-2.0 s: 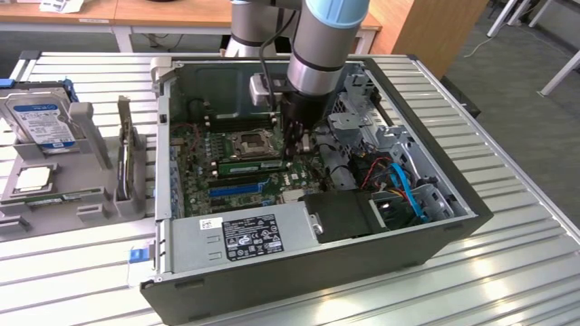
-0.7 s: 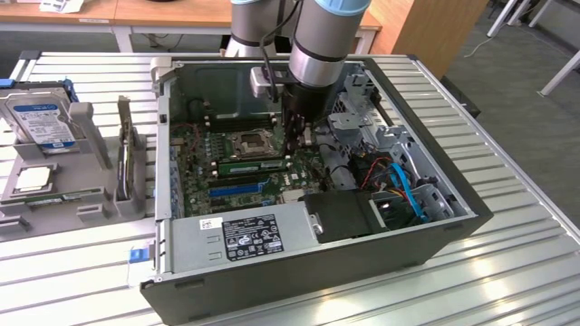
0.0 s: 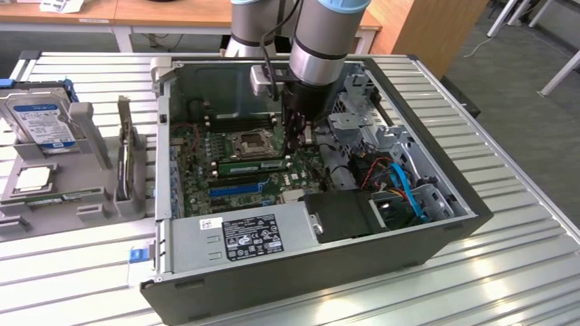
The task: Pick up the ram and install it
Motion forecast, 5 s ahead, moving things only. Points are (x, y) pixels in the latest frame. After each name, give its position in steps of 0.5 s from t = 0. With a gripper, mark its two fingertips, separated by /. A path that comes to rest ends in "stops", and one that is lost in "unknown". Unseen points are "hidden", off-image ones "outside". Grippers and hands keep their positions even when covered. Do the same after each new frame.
black robot gripper: (289, 151)/(294, 151) (287, 151)/(292, 151) (284, 152)/(289, 152) (278, 152)/(283, 152) (273, 153)/(277, 153) (267, 154)/(272, 154) (262, 154)/(267, 154) (259, 155)/(263, 155) (255, 156)/(260, 156) (252, 156)/(257, 156) (249, 157)/(253, 157)

